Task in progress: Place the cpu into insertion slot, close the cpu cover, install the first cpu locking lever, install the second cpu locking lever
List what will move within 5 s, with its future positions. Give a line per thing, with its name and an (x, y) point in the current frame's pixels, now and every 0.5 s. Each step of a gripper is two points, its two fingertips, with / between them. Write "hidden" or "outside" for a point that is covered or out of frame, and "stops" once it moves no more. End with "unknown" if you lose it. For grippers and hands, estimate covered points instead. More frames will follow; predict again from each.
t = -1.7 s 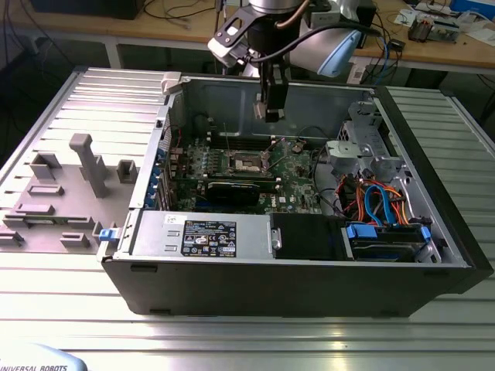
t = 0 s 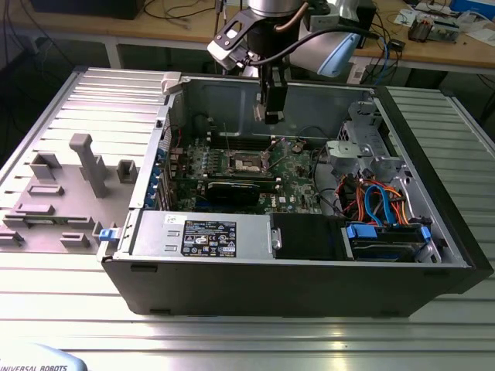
gripper: (270, 123)/(267, 107) (270, 123)/(267, 107) (270, 124)/(267, 108) (270, 124)/(267, 108) (270, 124)/(267, 108) (269, 124)/(267, 109) (269, 126)/(266, 111) (268, 128)/(266, 112) (268, 129)/(266, 113) (267, 130)/(265, 114) (263, 131)/(261, 116)

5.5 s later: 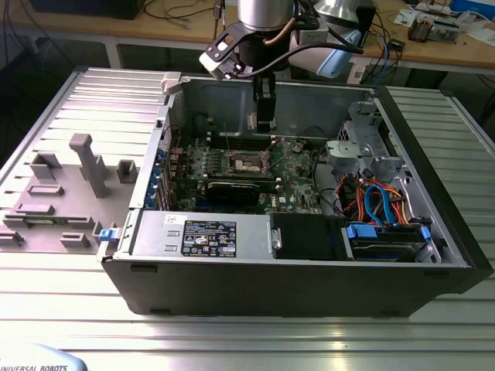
cpu chip: (262, 122) (262, 123) (263, 124) (263, 125) (263, 126) (264, 127) (264, 128) (262, 131) stops
gripper: (262, 131)/(261, 116) (263, 132)/(261, 116) (263, 132)/(261, 117) (264, 134)/(262, 118) (264, 135)/(262, 119) (265, 136)/(263, 120) (264, 137)/(263, 121) (263, 140)/(261, 124) stops

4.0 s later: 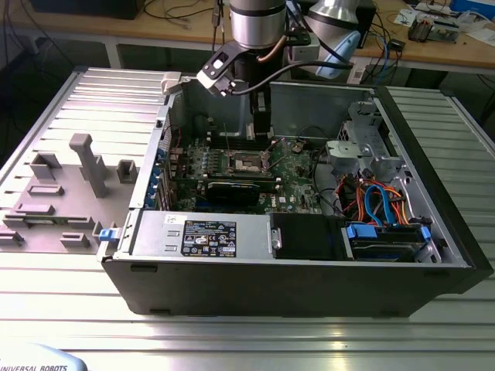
cpu chip: (260, 133) (260, 133) (259, 134) (259, 134) (259, 134) (258, 137) (256, 139) (255, 143) (253, 147) stops
gripper: (261, 141)/(259, 126) (260, 141)/(259, 126) (260, 141)/(259, 126) (260, 143)/(258, 128) (260, 144)/(258, 128) (260, 145)/(258, 129) (257, 147)/(256, 132) (255, 151)/(254, 136) (254, 155)/(253, 140) stops

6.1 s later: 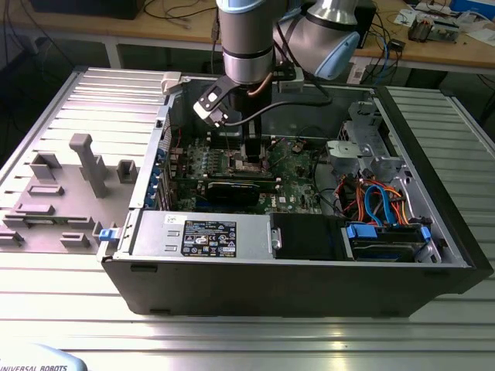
gripper: (253, 161)/(252, 146) (252, 164)/(251, 149) (252, 164)/(251, 149) (252, 164)/(251, 149) (251, 165)/(250, 150) (251, 167)/(250, 152) (250, 169)/(249, 154) stops

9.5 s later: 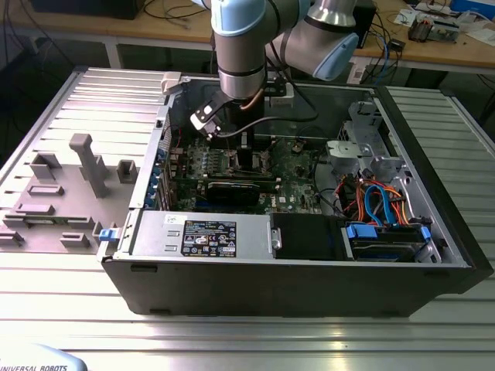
gripper: (247, 171)/(247, 154) (247, 172)/(247, 155) (247, 172)/(247, 155) (247, 171)/(247, 155) (247, 170)/(247, 153) (247, 167)/(247, 152) (246, 162)/(246, 155) stops

